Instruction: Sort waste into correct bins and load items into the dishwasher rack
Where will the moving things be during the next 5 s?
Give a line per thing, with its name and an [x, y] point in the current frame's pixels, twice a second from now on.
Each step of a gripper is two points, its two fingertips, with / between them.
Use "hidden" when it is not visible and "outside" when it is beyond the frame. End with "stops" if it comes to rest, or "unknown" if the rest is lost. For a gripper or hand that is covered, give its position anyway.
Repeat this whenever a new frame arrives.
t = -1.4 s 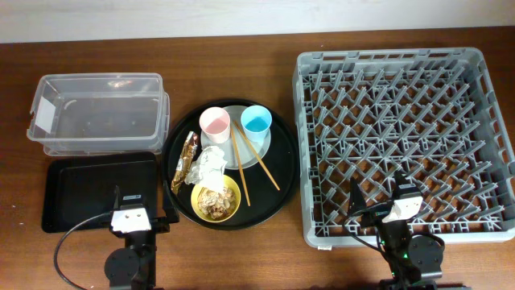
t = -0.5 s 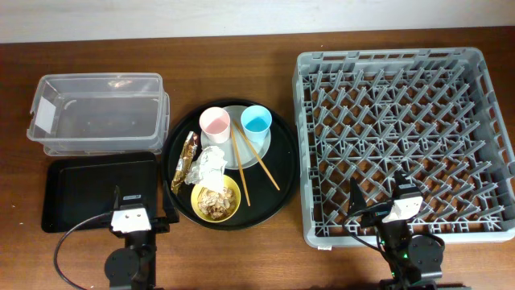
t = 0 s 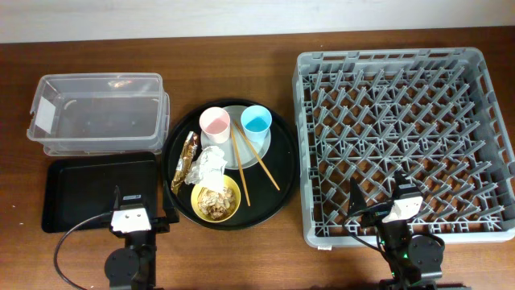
gold foil wrapper: [185, 162] [185, 162] [185, 162] [185, 162] [185, 162] [185, 162] [185, 162] [185, 162] [184, 162] [183, 162] [177, 126]
left gripper: [117, 186]/[166, 182] [114, 175]/[166, 176] [111, 164]/[167, 170] [117, 153]/[168, 165] [156, 143]/[171, 167] [192, 141]/[187, 168] [193, 142]/[187, 167] [191, 149]/[185, 168] [189, 154]/[183, 165] [188, 160]/[181, 163] [181, 131]/[175, 135]

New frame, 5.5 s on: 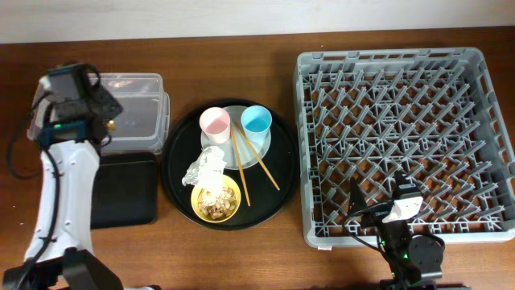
gold foil wrapper: [85, 122] [91, 124] hidden [102, 126] [102, 126] [102, 126] [101, 126] [97, 126] stops
crumpled white napkin: [206, 169] [206, 169] [206, 169] [206, 169] [206, 170] [206, 170] [199, 168] [185, 164] [187, 164] [190, 168] [179, 152]
left gripper: [105, 118]/[100, 123] [109, 114]/[109, 122] [140, 99]/[156, 118] [204, 131]/[207, 156] [210, 144]/[210, 165] [212, 155]/[211, 169] [203, 158]/[200, 166] [182, 154]/[179, 162] [184, 147]/[179, 166] [196, 150]/[192, 168] [183, 145]/[181, 154]

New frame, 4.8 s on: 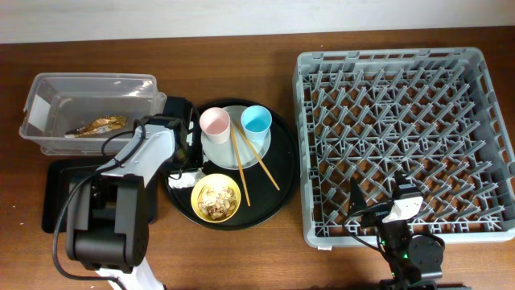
crumpled white napkin: [186, 169] [164, 117] [125, 101] [125, 111] [130, 118] stops
yellow bowl: [216, 198] [216, 198] [216, 198] [216, 198] [216, 198] [216, 198] [216, 198] [214, 198] [213, 198] [206, 181] [152, 176]
food scraps: [216, 201] [216, 201] [216, 201] [216, 201] [216, 201] [216, 201] [216, 201] [215, 201] [213, 201] [206, 185] [150, 179]
left gripper: [191, 162]/[188, 170] [168, 112]/[168, 121] [127, 95]/[129, 103] [132, 97]/[137, 118] [172, 118]/[174, 147] [242, 176]/[226, 191] [249, 198]/[232, 199] [246, 200]/[232, 200] [241, 201]/[233, 201] [235, 183]/[227, 183] [170, 166]/[163, 170]

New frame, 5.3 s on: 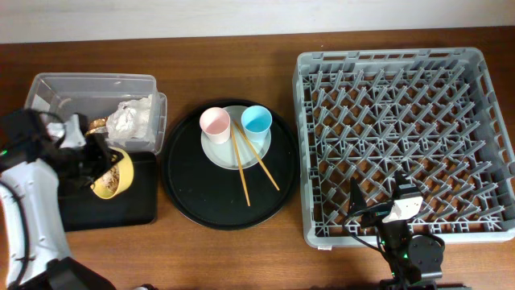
yellow bowl: [111, 173] [98, 167] [93, 164] [87, 164] [93, 167] [121, 167] [180, 175] [196, 190] [203, 192] stops
food scraps: [107, 176] [101, 187] [98, 198] stops
left gripper: [121, 155]/[115, 161] [97, 156]/[93, 164] [86, 157]/[83, 165] [76, 160]/[73, 167] [79, 161]/[76, 168] [115, 160]/[111, 168] [191, 169]/[185, 175] [216, 191]/[209, 194] [226, 174]/[219, 187] [192, 120]/[195, 147] [162, 89]/[171, 122]
right gripper: [353, 180]/[398, 172] [353, 180]/[398, 172] [353, 180]/[398, 172] [353, 180]/[398, 172] [353, 180]/[398, 172] [353, 180]/[398, 172] [353, 180]/[398, 172] [353, 180]/[398, 172] [353, 180]/[398, 172] [347, 182]/[391, 170] [349, 178]/[370, 154]

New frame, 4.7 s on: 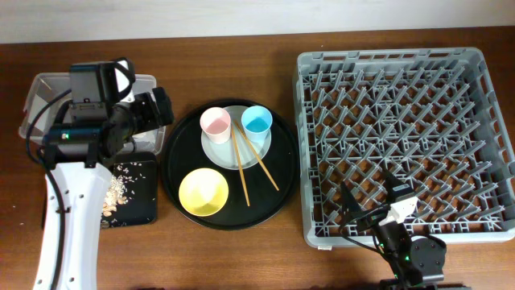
wooden chopstick: [240, 166] [240, 166] [240, 166] [240, 166] [240, 166] [240, 166] [240, 166] [243, 168] [247, 143] [294, 119] [314, 124]
pink cup: [215, 125] [215, 125] [215, 125] [215, 125] [215, 125] [215, 125] [215, 125] [214, 139] [212, 135] stops
right gripper: [342, 184]/[385, 169] [355, 173]/[357, 141] [308, 176]/[311, 153] [249, 187]/[266, 180] [243, 187]/[259, 181] [238, 187]/[253, 182] [240, 186]/[251, 182] [246, 185]/[252, 183] [253, 165]/[259, 162] [296, 141]/[303, 140] [312, 147]/[319, 146]

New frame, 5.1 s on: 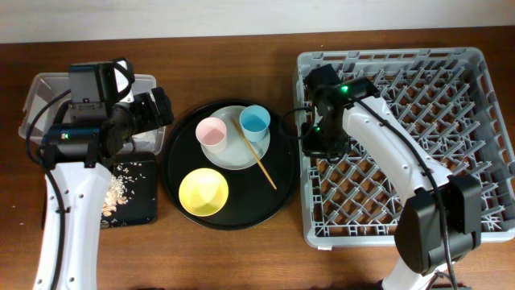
wooden chopstick: [254, 154] [254, 154] [254, 154] [254, 154] [254, 154] [253, 157] [237, 120] [317, 125] [314, 125] [314, 127] [315, 129]
right gripper: [314, 150]/[321, 149] [307, 150]/[323, 148] [254, 172]/[273, 163] [259, 180]/[276, 172] [263, 182]/[274, 176] [265, 182]/[270, 179] [254, 155]/[260, 152] [316, 138]/[323, 137] [315, 147]/[322, 146] [308, 152]/[322, 151] [244, 184]/[264, 185]

